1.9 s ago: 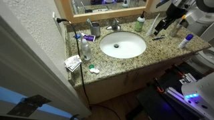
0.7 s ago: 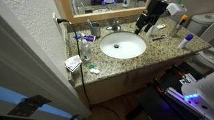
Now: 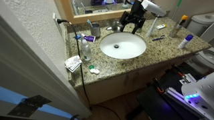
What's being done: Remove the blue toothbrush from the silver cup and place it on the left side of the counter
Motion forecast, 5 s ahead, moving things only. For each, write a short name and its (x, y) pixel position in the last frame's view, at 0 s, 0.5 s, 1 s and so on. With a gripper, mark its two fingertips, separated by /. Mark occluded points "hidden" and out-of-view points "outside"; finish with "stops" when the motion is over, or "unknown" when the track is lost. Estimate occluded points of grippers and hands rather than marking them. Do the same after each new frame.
blue toothbrush: (93, 27) (93, 27) (93, 27) (93, 27) (93, 27) (93, 27) (93, 27) (93, 27) (93, 28) (93, 21) (93, 13)
gripper: (133, 33)/(122, 31) (125, 29)/(114, 24) (120, 24)/(108, 17) (109, 25)/(100, 17) (106, 27)/(98, 19) (98, 27)/(93, 19) (95, 27)/(91, 19) (94, 29)/(90, 22) (91, 28)/(89, 25) (91, 26)/(91, 26) (90, 13)/(90, 13)

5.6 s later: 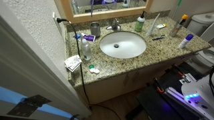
blue toothbrush: (92, 2) (96, 13) (100, 23) (104, 34) (103, 42) (102, 49) (101, 49) (101, 49) (102, 49) stops
gripper: outside (94, 7)/(93, 6) (100, 19)/(99, 19) (103, 26)/(102, 26) (101, 39)/(101, 39) (100, 45)/(100, 45) (99, 45)/(98, 45) (99, 45)/(98, 45) (99, 45)/(98, 45) (101, 45)/(101, 45) (103, 45)/(102, 45)

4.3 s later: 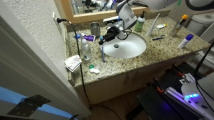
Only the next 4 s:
blue toothbrush: (102, 49) (104, 50) (102, 51) (100, 51) (98, 52) (100, 54) stops
gripper: (101, 45)/(100, 45) (103, 46)/(102, 45) (102, 45)/(101, 45) (95, 48)/(95, 48) (94, 50)/(93, 49) (96, 50)/(91, 48) (99, 47)/(92, 42) (102, 41)/(94, 35) (118, 37)/(108, 32)

